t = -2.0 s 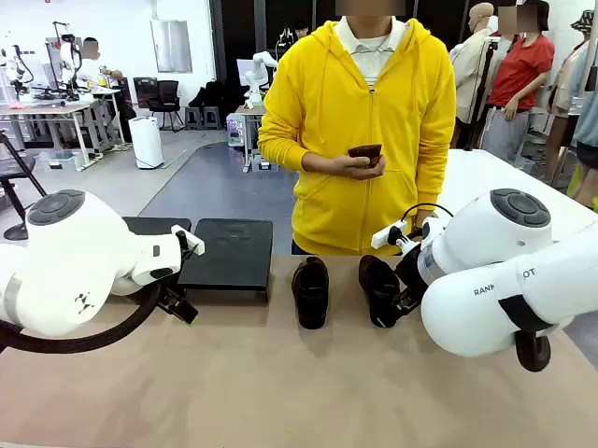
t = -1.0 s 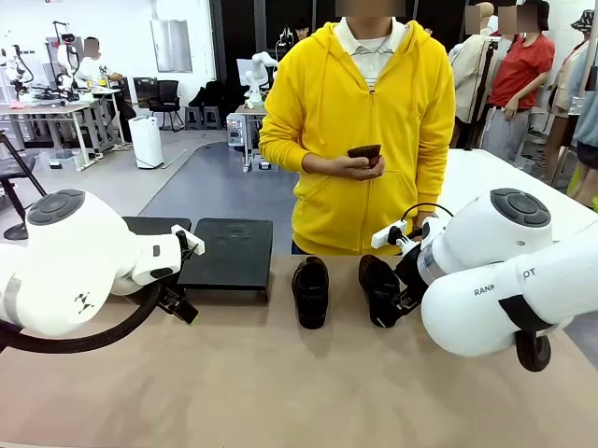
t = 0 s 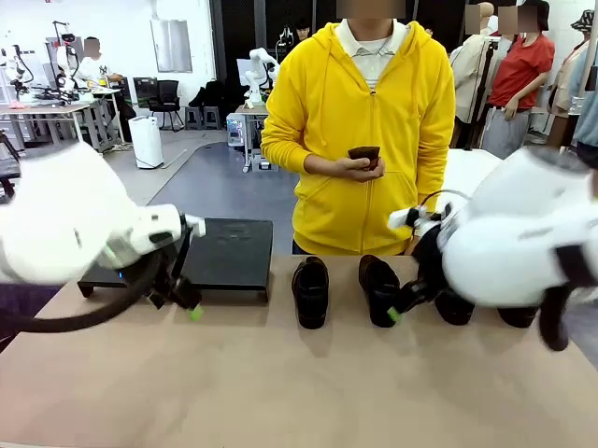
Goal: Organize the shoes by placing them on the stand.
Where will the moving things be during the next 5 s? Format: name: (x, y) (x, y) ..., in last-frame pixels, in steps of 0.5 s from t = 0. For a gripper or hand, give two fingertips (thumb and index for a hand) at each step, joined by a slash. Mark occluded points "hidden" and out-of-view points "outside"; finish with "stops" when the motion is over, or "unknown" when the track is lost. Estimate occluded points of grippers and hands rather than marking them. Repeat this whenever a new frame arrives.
black leather shoe: (448, 288) (448, 288) (448, 288) (448, 288) (448, 285) (404, 229) (370, 208) (363, 206) (363, 205) stops
brown shoe brush: (364, 158) (364, 159) (365, 159) (372, 159) (375, 160) (348, 161) (329, 159) (332, 164) (342, 175) (346, 175) (343, 169)
hand on the left: (369, 161)/(381, 160) (369, 162)/(381, 161) (370, 163)/(382, 161) (375, 164)/(388, 162) (379, 166)/(391, 164) (351, 165)/(363, 164) (328, 161)/(343, 163) (330, 158)/(348, 164) (344, 161)/(361, 167) (347, 160)/(364, 167) (342, 153)/(359, 157)
hand on the right: (406, 249)/(413, 259) (404, 254)/(409, 263) (393, 252)/(406, 261) (450, 236)/(469, 257) (459, 266)/(479, 281) (418, 215)/(434, 241) (382, 191)/(393, 222) (375, 189)/(386, 221) (376, 187)/(387, 220) stops
robot's left gripper: (195, 316)/(163, 304) (139, 242)/(112, 242) (20, 269)/outside (42, 272)/(4, 270) stops
robot's right gripper: (426, 299)/(393, 314) (548, 254)/(510, 257) outside outside outside (538, 237)/(495, 240) outside outside outside (539, 228)/(496, 225) (561, 225)/(523, 217)

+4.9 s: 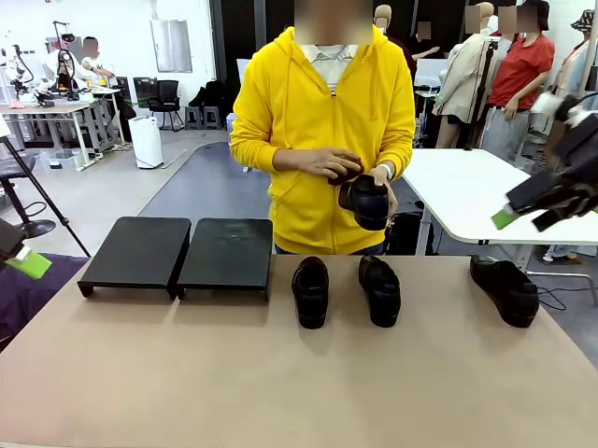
black leather shoe: (366, 202) (369, 203) (371, 196) (434, 243) (448, 289) stops
brown shoe brush: (345, 172) (337, 156) (335, 152) (340, 156) (352, 161) (354, 161) (349, 159) (343, 157) (338, 155) stops
hand on the left: (344, 156)/(361, 160) (336, 142)/(350, 148) (332, 141)/(347, 150) (339, 146)/(350, 156) (354, 151)/(363, 162) (356, 151)/(365, 162) (350, 149)/(361, 160) (344, 147)/(355, 157) (340, 146)/(351, 155) stops
hand on the right: (378, 184)/(390, 217) (382, 185)/(394, 217) (384, 179)/(395, 211) (452, 226)/(464, 249) (467, 275)/(477, 289) (470, 278)/(481, 296) (427, 251)/(433, 264) (397, 242)/(403, 251) (391, 252)/(399, 260) stops
robot's right gripper: (539, 227)/(500, 221) outside (589, 252)/(550, 241) outside/(567, 227) outside outside (475, 235)/(433, 223) (384, 235)/(342, 223) (386, 238)/(344, 227) (362, 264)/(325, 258) (350, 284)/(315, 280)

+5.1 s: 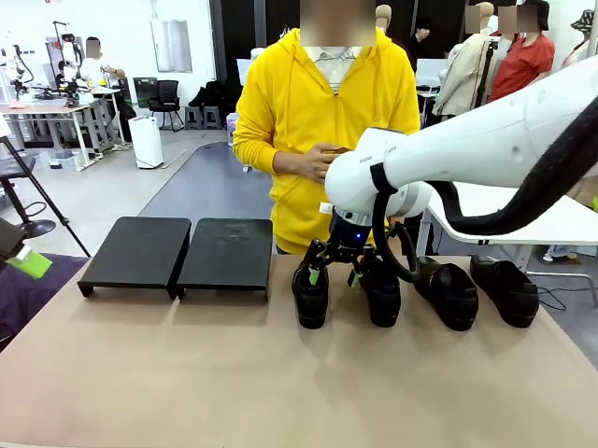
black leather shoe: (310, 291) (310, 291) (310, 291) (309, 293) (317, 277) (325, 293) (328, 326) (315, 336) (261, 360) (230, 372) (226, 376)
brown shoe brush: (335, 155) (337, 156) (347, 155) hidden hidden hidden hidden hidden hidden (363, 159) (363, 159)
hand on the left: (338, 147)/(348, 157) (341, 147)/(349, 158) (348, 145)/(358, 156) (356, 144)/(366, 155) (360, 146)/(370, 156) (362, 146)/(373, 157) (363, 146)/(374, 157) (363, 146)/(374, 157) (364, 146)/(374, 158) stops
hand on the right: (387, 251)/(395, 259) (389, 251)/(397, 259) (397, 252)/(404, 261) (406, 253)/(412, 261) (441, 232)/(442, 247) (493, 235)/(498, 255) (542, 257)/(554, 276) (526, 281)/(541, 301) (526, 281)/(541, 301) (525, 280)/(540, 298) (524, 277)/(540, 295)
robot's right gripper: (349, 286)/(313, 282) (344, 293)/(308, 288) (335, 294)/(312, 291) (325, 296)/(322, 295) (328, 282)/(327, 281) (357, 283)/(355, 282) (359, 318)/(357, 317) (334, 333)/(331, 333) (266, 363)/(264, 363) (246, 374)/(244, 373) (247, 381)/(235, 379)

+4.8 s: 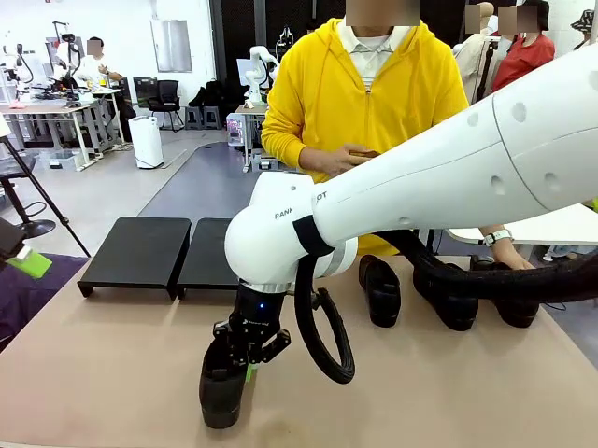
black leather shoe: (507, 290) (505, 286) (483, 252) (443, 214) (393, 193) (377, 187) (373, 187) (374, 192) (377, 195) (386, 195) (388, 193)
brown shoe brush: (363, 159) (362, 160) hidden hidden hidden hidden (333, 153) (337, 154) (346, 153) (364, 149) (371, 163)
hand on the left: (368, 149)/(376, 161) (366, 150)/(374, 161) (362, 149)/(370, 159) (353, 148)/(363, 158) (339, 146)/(351, 156) (334, 145)/(345, 154) (333, 144)/(345, 153) (337, 144)/(349, 154) (347, 143)/(358, 152) (364, 139)/(377, 146) (376, 147)/(392, 155)
hand on the right: (524, 279)/(540, 297) (523, 274)/(539, 292) (504, 241)/(520, 266) (462, 199)/(474, 229) (408, 178)/(420, 210) (390, 171)/(404, 205) (385, 168)/(399, 205) (387, 173)/(399, 211) (392, 179)/(401, 214) (402, 181)/(407, 214) (405, 180)/(408, 213)
robot's left gripper: (42, 270)/(4, 268) (42, 270)/(4, 268) (42, 270)/(4, 268) (42, 270)/(4, 268) (42, 270)/(4, 268) (42, 270)/(4, 268) (42, 270)/(4, 268) (42, 270)/(4, 268) (42, 270)/(4, 268) (61, 274)/(15, 274) (227, 339)/(177, 336)
robot's right gripper: (244, 379)/(240, 379) (254, 379)/(226, 374) (264, 358)/(213, 349) (302, 353)/(235, 350) (335, 376)/(263, 375) (375, 363)/(313, 357) outside outside outside stops

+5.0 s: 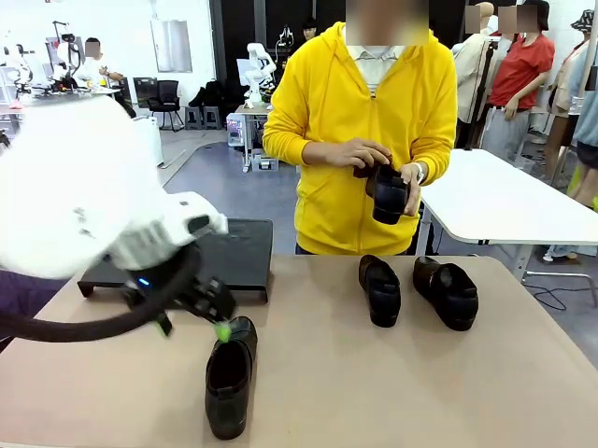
black leather shoe: (230, 378) (230, 378) (230, 378) (230, 378) (230, 378) (229, 379) (218, 371) (173, 350) (148, 342) (142, 331) (111, 259)
black leather shoe: (388, 193) (384, 192) (381, 190) (380, 189) (378, 187) (378, 187) (381, 186) (382, 186) (381, 186) stops
brown shoe brush: (371, 163) (368, 163) (365, 162) (360, 164) (357, 161) stops
hand on the left: (376, 147)/(392, 155) (372, 146)/(388, 152) (368, 145)/(384, 149) (363, 145)/(378, 151) (358, 143)/(374, 151) (357, 141)/(373, 152) (359, 141)/(374, 152) (360, 141)/(376, 153) (359, 141)/(375, 151) stops
hand on the right: (405, 180)/(408, 213) (401, 178)/(406, 211) (398, 176)/(405, 210) (397, 174)/(405, 207) (395, 172)/(403, 206) stops
robot's left gripper: (227, 339)/(177, 336) (253, 362)/(203, 360) (268, 361)/(219, 364) (280, 382)/(231, 386) (275, 387)/(236, 390) (255, 393)/(241, 393) (242, 389)/(239, 389) (187, 364)/(184, 363) (151, 365)/(148, 365) (157, 361)/(154, 361) (116, 231)/(113, 231)

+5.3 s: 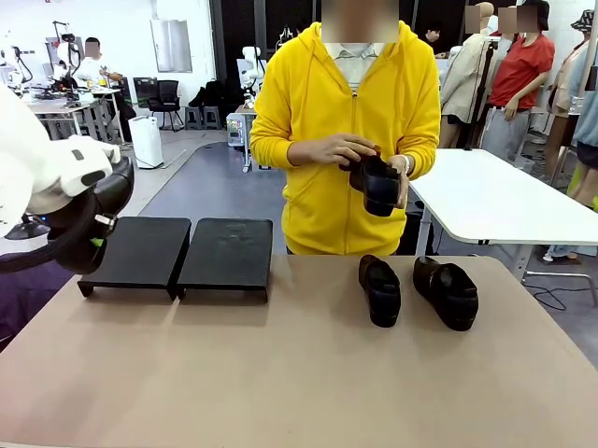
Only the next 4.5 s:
black leather shoe: (93, 217) (89, 215) (85, 214) (93, 218) (107, 231) (111, 238) (113, 243) stops
black leather shoe: (377, 184) (379, 183) (382, 183) (385, 182) (387, 182) stops
hand on the right: (392, 170)/(400, 205) (394, 169)/(402, 204) (396, 168)/(405, 203) (399, 168)/(408, 203) (401, 168)/(412, 203) (401, 168)/(413, 204) stops
robot's left gripper: (99, 239)/(96, 238) (94, 251)/(92, 251) (91, 249)/(89, 248) (98, 237)/(96, 237) (114, 245)/(112, 245) (115, 246)/(113, 246) (123, 248)/(107, 247) (141, 247)/(109, 246) (105, 202)/(64, 202) (97, 237)/(61, 240)

